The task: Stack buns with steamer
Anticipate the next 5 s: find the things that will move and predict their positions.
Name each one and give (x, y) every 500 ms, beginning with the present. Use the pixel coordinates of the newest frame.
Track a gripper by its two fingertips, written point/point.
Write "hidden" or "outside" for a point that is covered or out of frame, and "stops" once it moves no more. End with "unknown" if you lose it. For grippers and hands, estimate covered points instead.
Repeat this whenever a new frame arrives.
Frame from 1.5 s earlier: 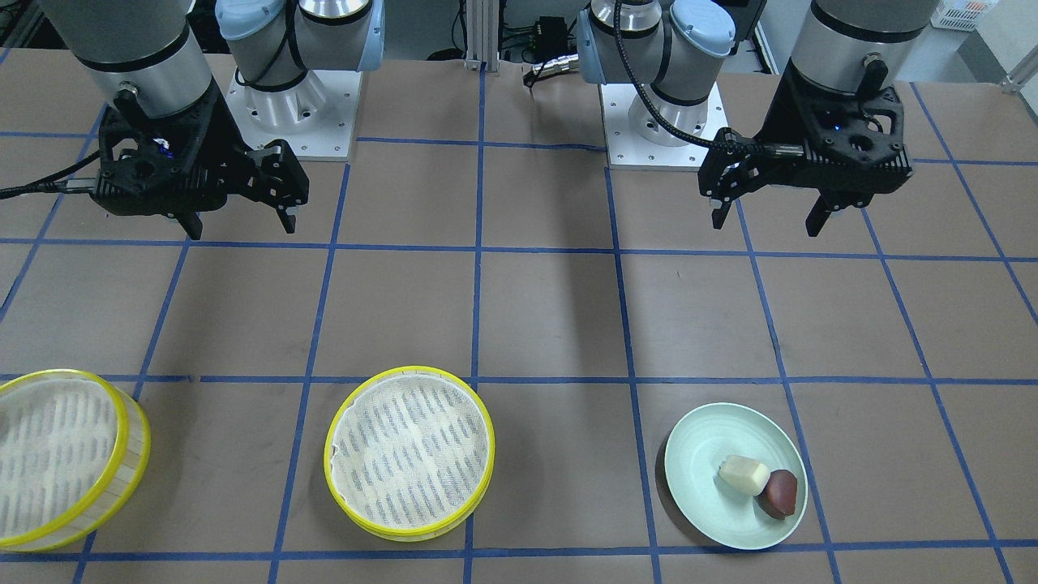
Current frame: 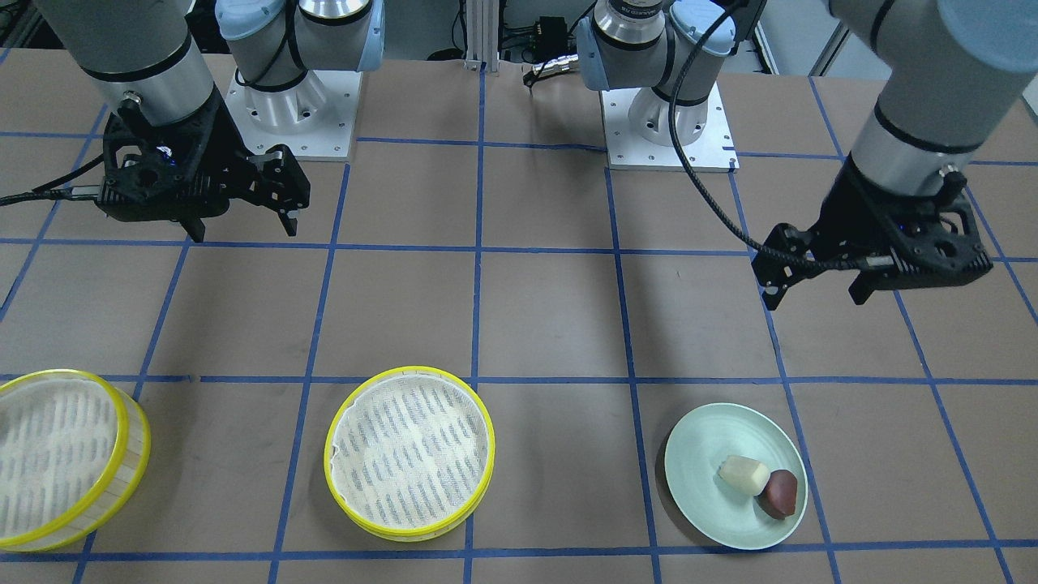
white bun: (743, 474) hidden hidden hidden hidden (589, 500) (530, 466) (465, 428) hidden hidden hidden
robot's left gripper: (847, 306)/(768, 312) (824, 418)/(763, 438) (797, 456)/(749, 484) (766, 463)/(737, 486) (757, 487)/(750, 493) (652, 504)/(649, 510) (512, 484)/(509, 488) (461, 438)/(458, 442) (467, 421)/(448, 446) (478, 413)/(446, 455) (589, 434)/(552, 478)
robot's right gripper: (288, 227)/(204, 233) (283, 230)/(198, 235) (285, 226)/(201, 232) (288, 226)/(204, 232) (291, 227)/(209, 234) (291, 229)/(209, 235) (291, 229)/(209, 235) (290, 229)/(208, 235) (289, 229)/(207, 235) (287, 233)/(204, 239) (217, 262)/(132, 270)

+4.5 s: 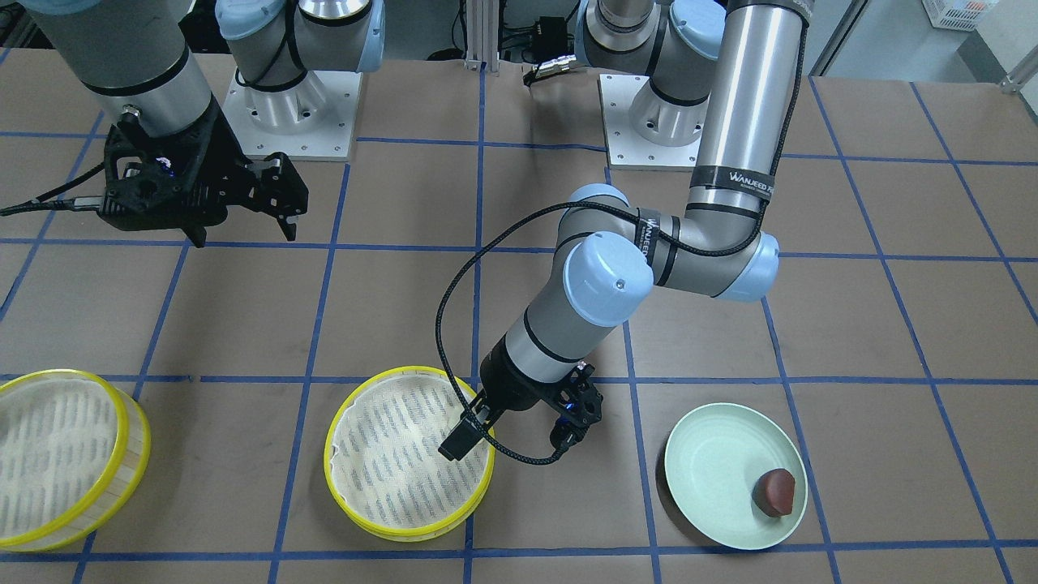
brown bun: (777, 492) (777, 492) (777, 492) (777, 492) (776, 492) (778, 494) (790, 496) (802, 498) (822, 498) (852, 496) (861, 488)
yellow-rimmed steamer tray: (52, 459) (52, 459) (52, 459) (52, 459) (52, 459) (52, 459) (52, 456) (52, 454) (58, 446) (71, 432) (184, 422)
robot's left gripper: (478, 413)/(446, 455) (586, 434)/(548, 478) (763, 454)/(710, 479) (800, 485)/(735, 491) (812, 500)/(745, 485) (803, 494)/(742, 476) (784, 493)/(760, 487) (791, 494)/(780, 491) (820, 493)/(811, 491) (849, 489)/(840, 488) (858, 478)/(849, 479)
robot's right gripper: (287, 232)/(205, 239) (219, 261)/(134, 269) (89, 339)/(4, 344) outside outside outside outside outside outside outside (79, 418)/(72, 418)

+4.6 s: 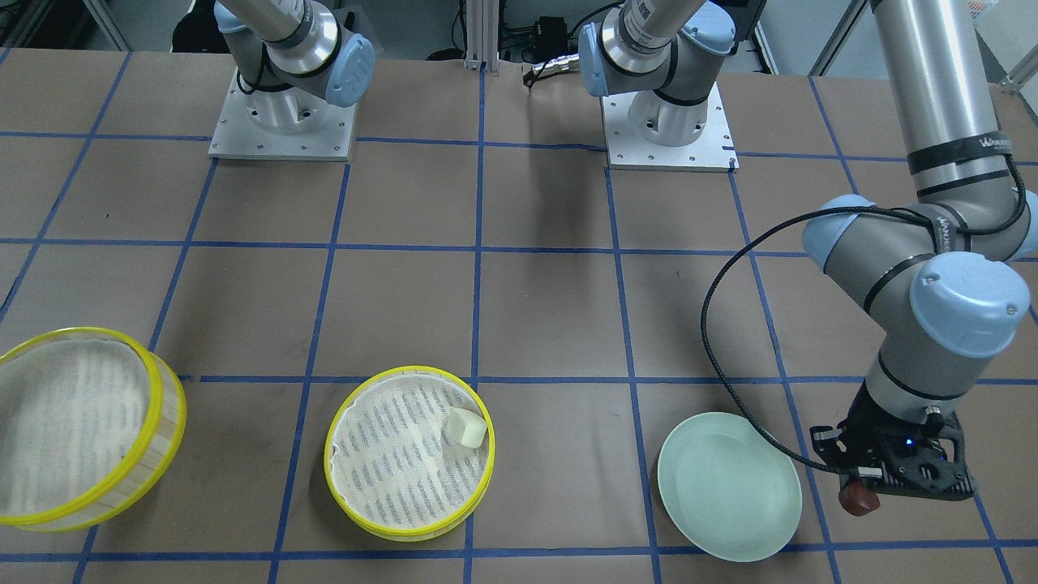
brown bun: (860, 495) (861, 486) (863, 477) (858, 476) (852, 476) (845, 475) (835, 475) (825, 475) stops
yellow-rimmed steamer tray: (75, 428) (223, 420) (367, 412) (383, 419) (399, 425) (407, 430) (406, 434) (406, 437) stops
robot's left gripper: (854, 485)/(845, 484) (856, 474)/(847, 475) (849, 465)/(841, 467) (841, 463)/(833, 465) (839, 463)/(831, 465) (830, 463)/(823, 465) (810, 463)/(802, 465) stops
robot's right gripper: outside (120, 414)/(114, 414) (277, 402)/(270, 402) (321, 421)/(314, 420) (325, 415)/(319, 415) (327, 415)/(320, 414) (327, 424)/(321, 423) stops

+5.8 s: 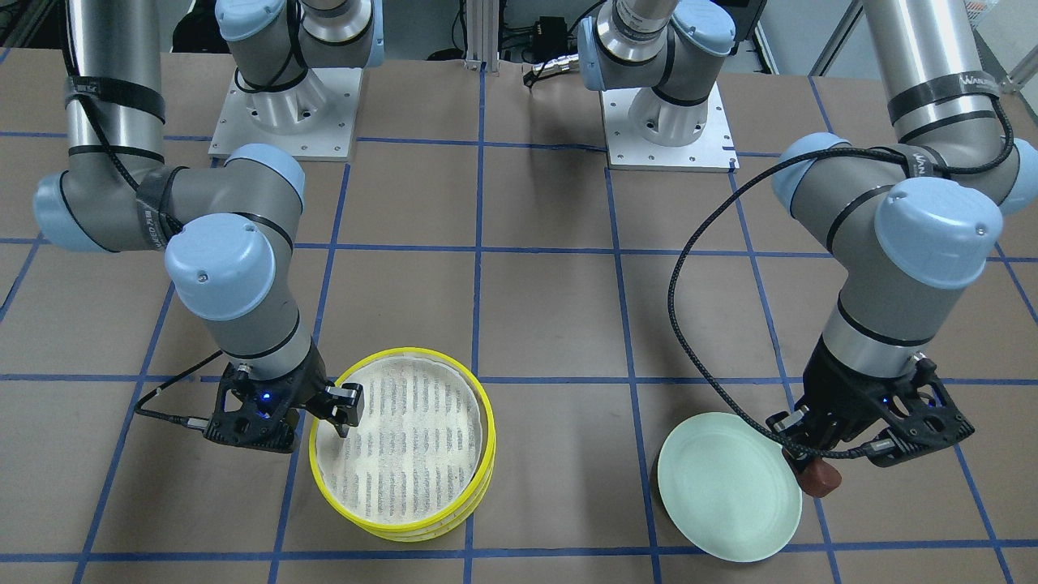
brown bun: (817, 475) (762, 477) (706, 478) (636, 471) (552, 454) (468, 437) (460, 435) (455, 434) (453, 435) stops
robot's left gripper: (803, 464)/(796, 467) (797, 463)/(789, 465) (722, 465)/(716, 469) (605, 472)/(599, 476) (500, 458)/(494, 463) (451, 433)/(446, 437) (455, 418)/(440, 430) (466, 399)/(420, 435) (462, 398)/(419, 438) (504, 401)/(448, 436) (636, 375)/(564, 389)
robot's right gripper: (342, 427)/(297, 421) (338, 399)/(266, 391) (307, 265)/(225, 257) (287, 180)/(198, 171) (288, 173)/(199, 165) (291, 183)/(202, 177) (291, 197)/(201, 194) (291, 198)/(202, 195) (290, 198)/(200, 194) (290, 198)/(200, 194) (291, 211)/(201, 208)

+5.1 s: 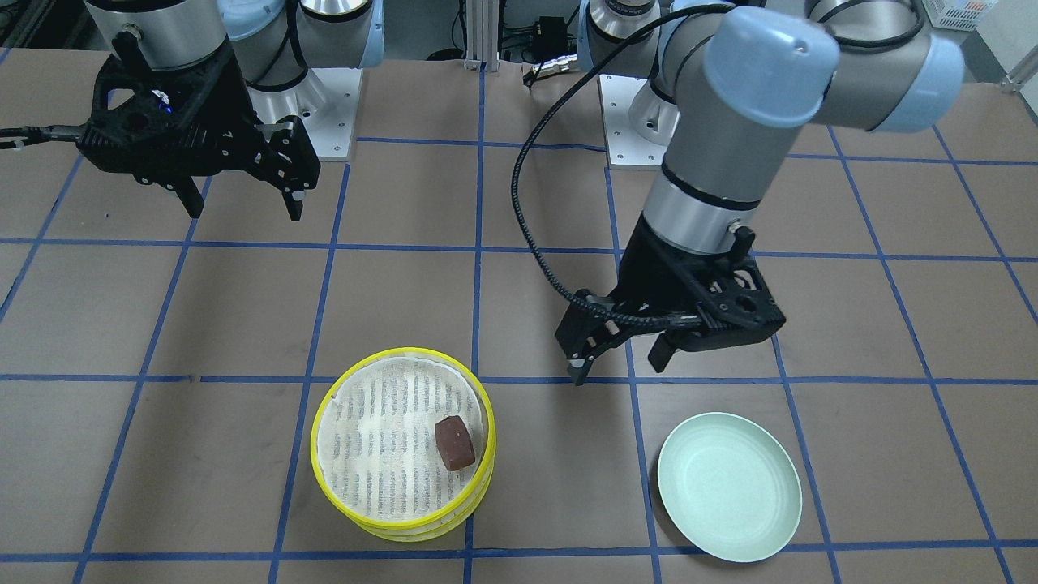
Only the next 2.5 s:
robot's left gripper: (651, 367)/(577, 379) (776, 277)/(697, 275) (789, 206)/(709, 202) stops

